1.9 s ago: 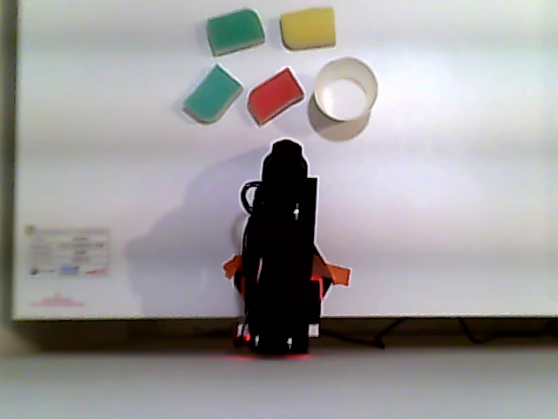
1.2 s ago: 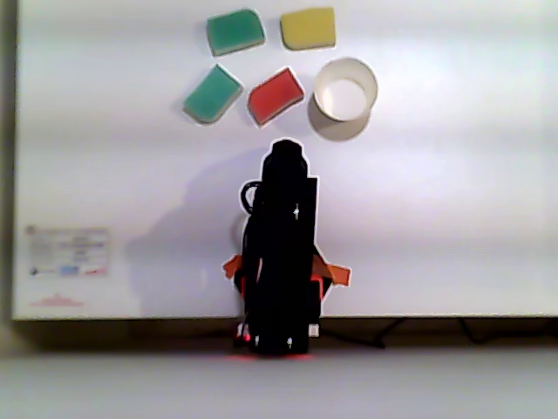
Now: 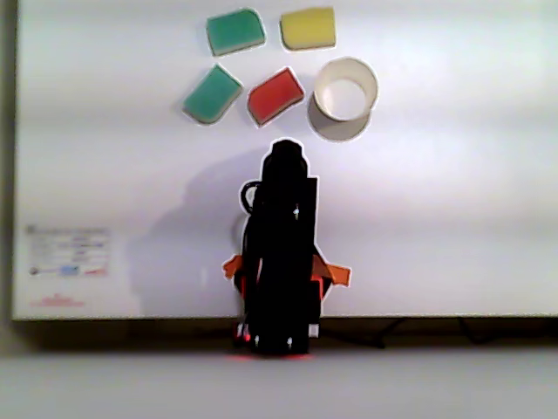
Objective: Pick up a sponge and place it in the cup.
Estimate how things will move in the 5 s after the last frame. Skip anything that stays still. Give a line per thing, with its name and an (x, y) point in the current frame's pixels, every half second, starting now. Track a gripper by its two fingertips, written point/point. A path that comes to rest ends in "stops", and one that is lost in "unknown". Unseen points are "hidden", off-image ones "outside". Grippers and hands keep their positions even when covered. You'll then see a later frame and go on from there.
black robot gripper: (286, 141)/(286, 148) (286, 141)/(286, 148) (286, 141)/(286, 148) (289, 141)/(289, 148) (288, 145)/(288, 152) (277, 112)/(277, 119) (252, 48)/(253, 55) (248, 9)/(250, 27) (244, 2)/(248, 35) (227, 3)/(235, 47) (227, 6)/(234, 46)

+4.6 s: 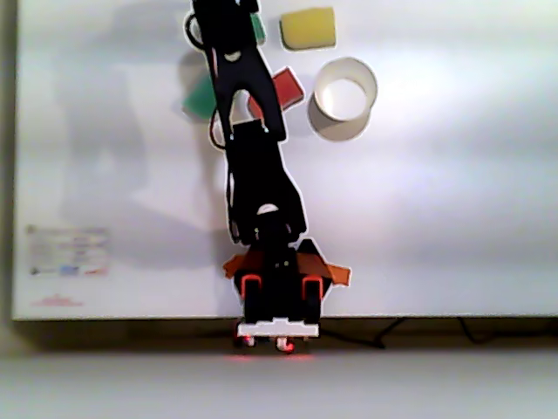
green sponge: (235, 31) (236, 29) (237, 27) (238, 23) (274, 12) (341, 74) (340, 85) (339, 97) (338, 106) stops
white paper cup: (345, 91) (345, 91) (345, 91) (345, 91) (345, 91) (345, 91) (343, 96) (340, 101) (338, 106) stops
black robot gripper: (223, 3)/(232, 50) (228, 7)/(234, 45) (232, 12)/(237, 40) (235, 12)/(239, 34) (274, 3)/(274, 24) (341, 65)/(336, 86) (337, 64)/(330, 92) (332, 63)/(324, 99) (325, 71)/(317, 109) (309, 112)/(305, 133) (296, 144)/(296, 152)

